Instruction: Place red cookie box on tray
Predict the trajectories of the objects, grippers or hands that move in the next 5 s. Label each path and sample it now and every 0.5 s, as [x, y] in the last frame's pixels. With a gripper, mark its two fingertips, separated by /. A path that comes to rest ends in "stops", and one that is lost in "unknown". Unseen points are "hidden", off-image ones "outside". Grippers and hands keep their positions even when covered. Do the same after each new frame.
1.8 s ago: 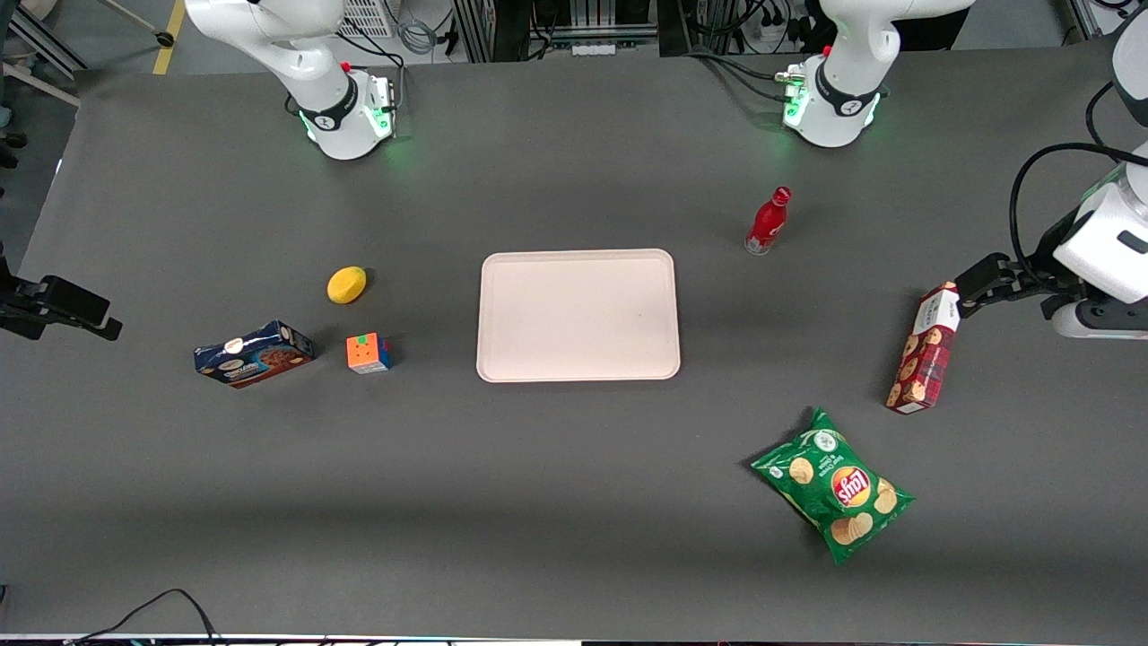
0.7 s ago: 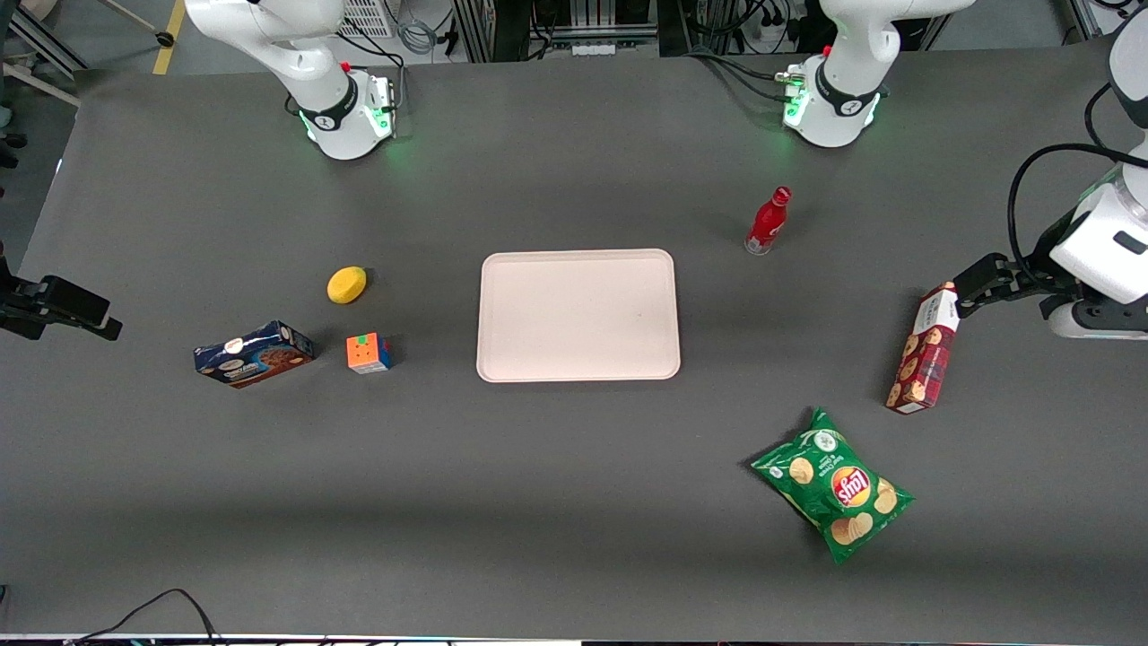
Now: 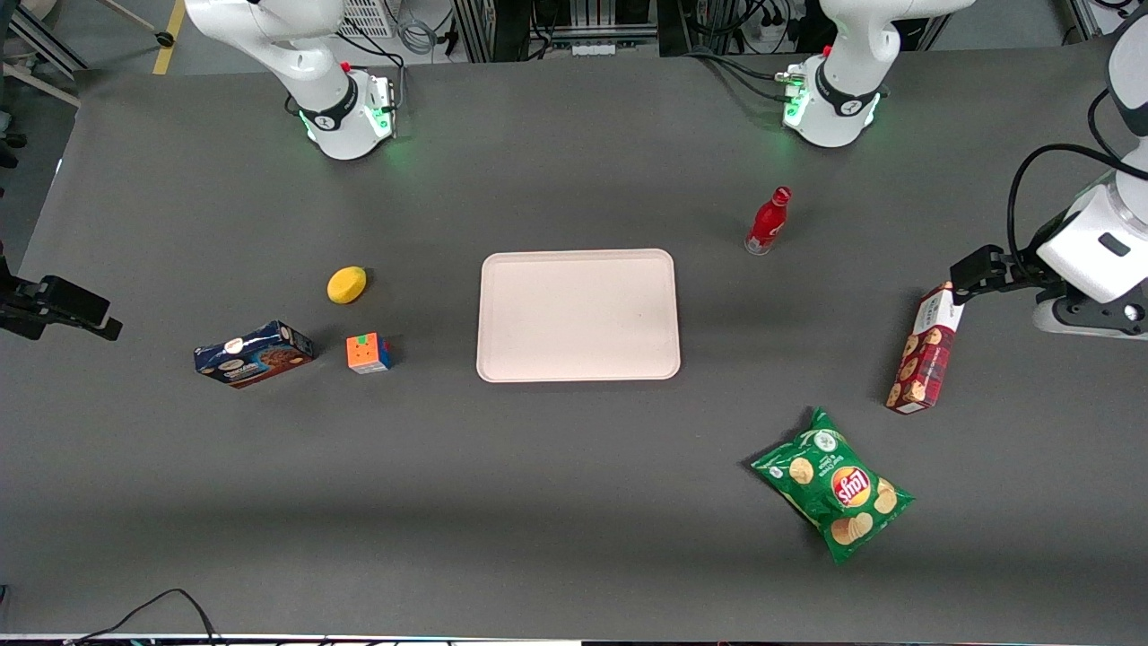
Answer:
red cookie box: [924, 348] [924, 348] [924, 348] [924, 348] [924, 348] [924, 348] [924, 348] [922, 351] [977, 345] [1033, 304] [942, 289]
gripper: [957, 298]/[1035, 304] [956, 285]/[1031, 307] [961, 291]/[1028, 313] [936, 298]/[994, 319] [919, 317]/[973, 336] [905, 328]/[955, 348] [896, 332]/[943, 352] [912, 346]/[929, 353] [966, 349]/[978, 354] [1028, 304]/[1043, 309] [926, 290]/[940, 292]

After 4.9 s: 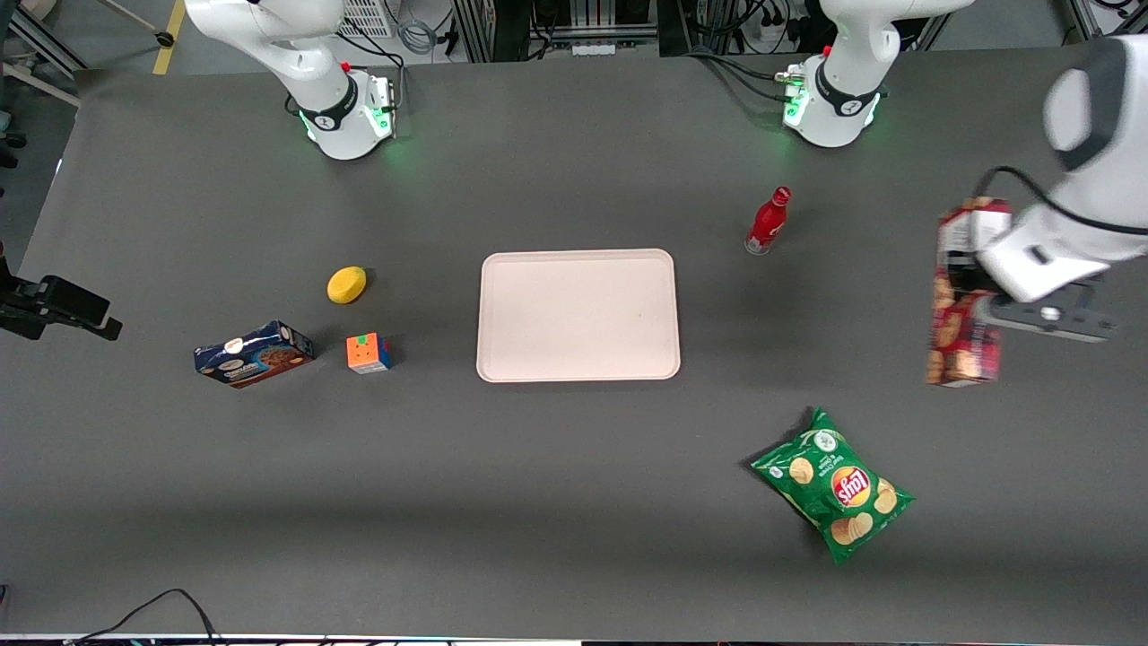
red cookie box: [969, 293] [800, 270] [662, 260] [653, 285] [645, 292] [639, 299] stops
gripper: [956, 294]/[971, 296] [743, 247]/[756, 247] [646, 245]/[658, 244] [643, 280]/[654, 279] [635, 287]/[644, 286] [632, 299]/[642, 298] [635, 307]/[645, 306] [620, 308]/[655, 307] [613, 316]/[661, 314] [650, 300]/[708, 300] [800, 275]/[878, 288]

